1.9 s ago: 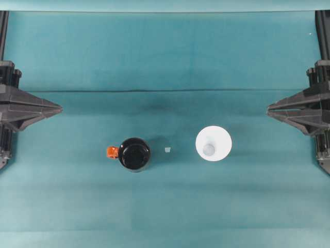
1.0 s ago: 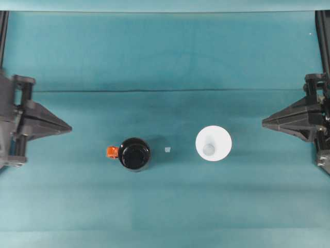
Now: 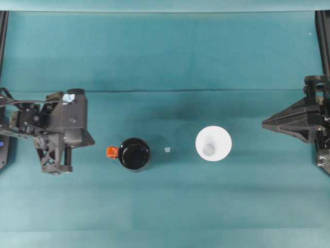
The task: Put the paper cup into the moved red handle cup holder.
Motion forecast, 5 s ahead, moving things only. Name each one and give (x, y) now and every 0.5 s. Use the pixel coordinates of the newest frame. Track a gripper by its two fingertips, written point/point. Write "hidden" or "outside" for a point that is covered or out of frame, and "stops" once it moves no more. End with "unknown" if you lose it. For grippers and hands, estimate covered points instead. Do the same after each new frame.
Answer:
black cup holder with red handle: (133, 154) (133, 154) (133, 154) (133, 154) (134, 152) (149, 144) (163, 135) (168, 136) (168, 139) (168, 143) (168, 142)
left gripper: (95, 142)/(95, 144) (102, 141)/(101, 158) (114, 145)/(113, 163) (119, 146)/(118, 164) (120, 151)/(120, 156) (135, 142)/(135, 147) (150, 132)/(150, 138) (156, 133)/(155, 140) (156, 135)/(155, 147) (156, 137)/(155, 154) (143, 128)/(141, 152)

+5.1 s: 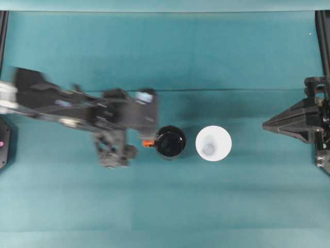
white paper cup: (213, 144) (213, 144) (213, 144) (213, 144) (213, 144) (212, 139) (203, 122) (173, 131) (170, 138) (169, 142) (171, 140)
left gripper: (141, 127)/(139, 152) (102, 120)/(100, 150) (97, 120)/(96, 149) (96, 120)/(94, 150) (96, 120)/(95, 150) stops
right gripper: (262, 124)/(262, 128) (256, 110)/(256, 114) (233, 103)/(225, 126) (219, 116)/(214, 134) (214, 126)/(209, 139) (213, 125)/(211, 129) (205, 107)/(203, 111) (173, 116)/(171, 120) (168, 123)/(167, 127) (168, 126)/(166, 131) (162, 123)/(157, 141)

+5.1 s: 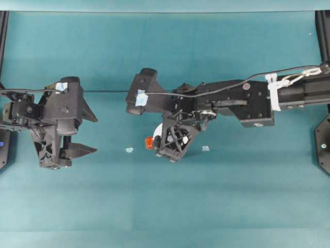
left gripper: (98, 121)/(97, 150) (98, 121)/(97, 150) (98, 121)/(97, 150) (98, 121)/(97, 150) (90, 118)/(89, 148) (83, 116)/(82, 147) stops
right gripper: (161, 122)/(155, 143) (163, 123)/(159, 146) (185, 111)/(178, 139) (207, 105)/(201, 136) (234, 103)/(230, 136) (243, 104)/(239, 136) (243, 105)/(240, 137) stops

